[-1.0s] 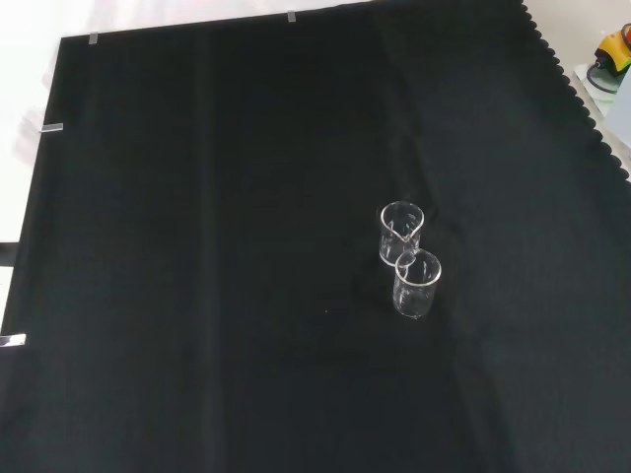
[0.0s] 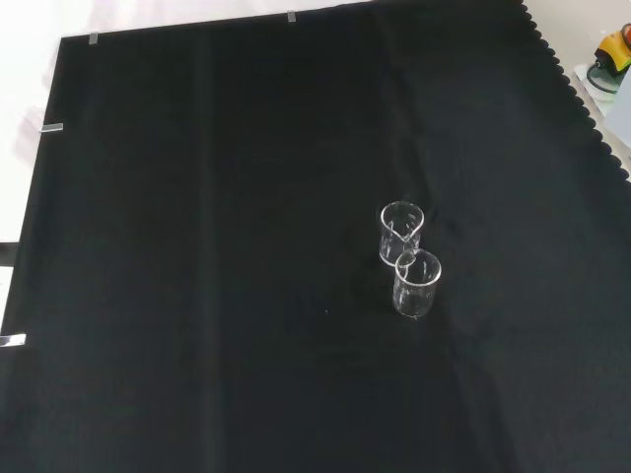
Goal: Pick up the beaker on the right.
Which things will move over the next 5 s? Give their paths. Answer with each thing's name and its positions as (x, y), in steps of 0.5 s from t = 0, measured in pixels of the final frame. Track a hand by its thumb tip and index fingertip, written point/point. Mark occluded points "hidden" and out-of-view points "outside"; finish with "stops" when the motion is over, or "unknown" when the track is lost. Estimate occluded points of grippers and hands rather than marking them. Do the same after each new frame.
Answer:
white and black robot hand: outside outside outside outside (425, 53)/(358, 37) (419, 84)/(347, 71) (413, 115)/(337, 106) (415, 134)/(339, 128) (419, 149)/(343, 147) (424, 165)/(348, 165) (430, 181)/(352, 182)

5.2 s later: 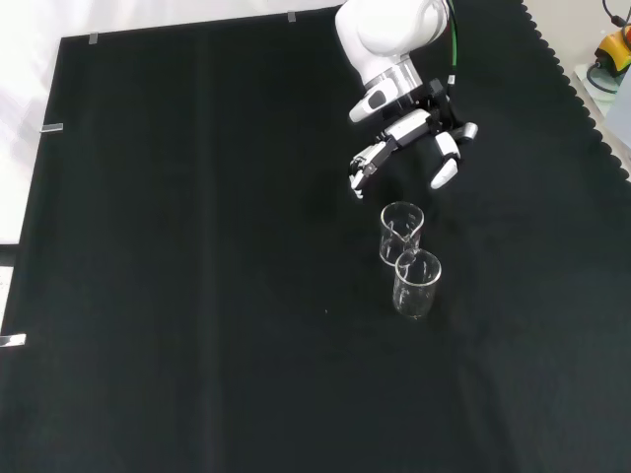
white and black robot hand: (433, 187)/(354, 189) (437, 198)/(357, 199) (436, 210)/(356, 209) (435, 218)/(355, 216) (435, 225)/(357, 225) (434, 228)/(357, 230) (434, 231)/(358, 234) (435, 235)/(359, 238) (434, 239)/(360, 243) (432, 242)/(368, 244) (430, 239)/(378, 240)

